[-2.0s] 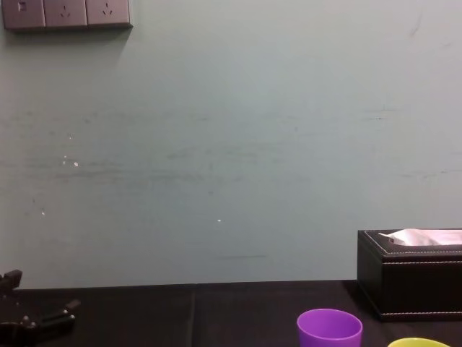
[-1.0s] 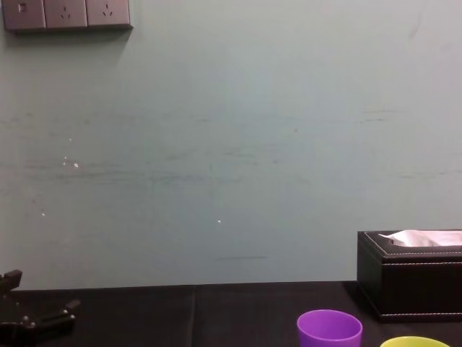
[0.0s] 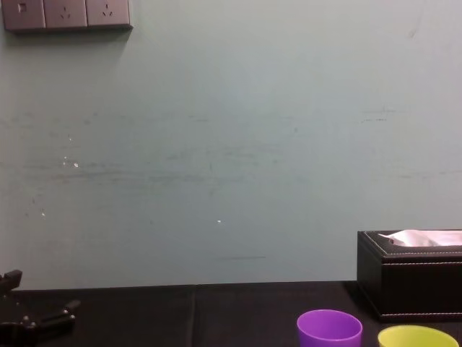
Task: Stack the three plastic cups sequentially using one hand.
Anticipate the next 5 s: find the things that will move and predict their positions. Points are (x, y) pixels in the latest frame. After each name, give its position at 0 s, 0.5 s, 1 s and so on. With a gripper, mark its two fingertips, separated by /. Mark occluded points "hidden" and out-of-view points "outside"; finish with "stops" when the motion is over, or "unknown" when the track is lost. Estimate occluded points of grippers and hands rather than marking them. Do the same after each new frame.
yellow-green plastic cup: (417, 340) (390, 291) (358, 275) (340, 270) (331, 277) (331, 287) (331, 295) (329, 307) (330, 338) stops
right gripper: outside (348, 290)/(391, 273) (321, 272)/(362, 257) (304, 267)/(344, 252) (297, 274)/(336, 258) (297, 285)/(336, 268) (297, 295)/(336, 278) (293, 296)/(340, 276) (292, 297)/(341, 275) (305, 267)/(355, 247) (335, 314)/(387, 288)

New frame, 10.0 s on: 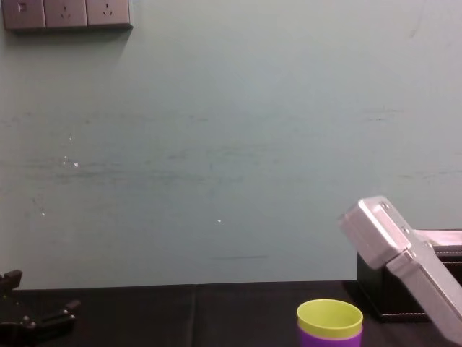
blue plastic cup: hidden hidden hidden (328, 265) (332, 274) (332, 286) (330, 300) (330, 330) stops
right gripper: outside outside outside (299, 271)/(338, 255) (304, 279)/(343, 263) (304, 292)/(342, 276) (302, 299)/(341, 282) (305, 301)/(354, 282) (337, 305)/(392, 288) (370, 309)/(429, 294) (396, 315)/(459, 301)

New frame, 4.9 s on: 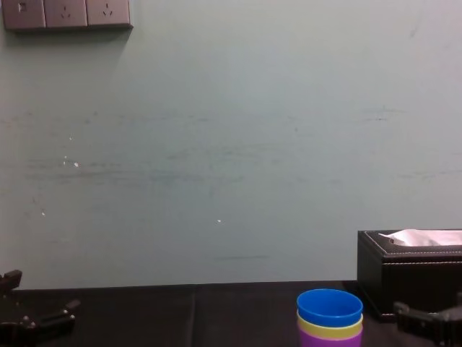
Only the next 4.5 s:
right gripper: (396, 312)/(459, 299) (395, 322)/(458, 309) stops

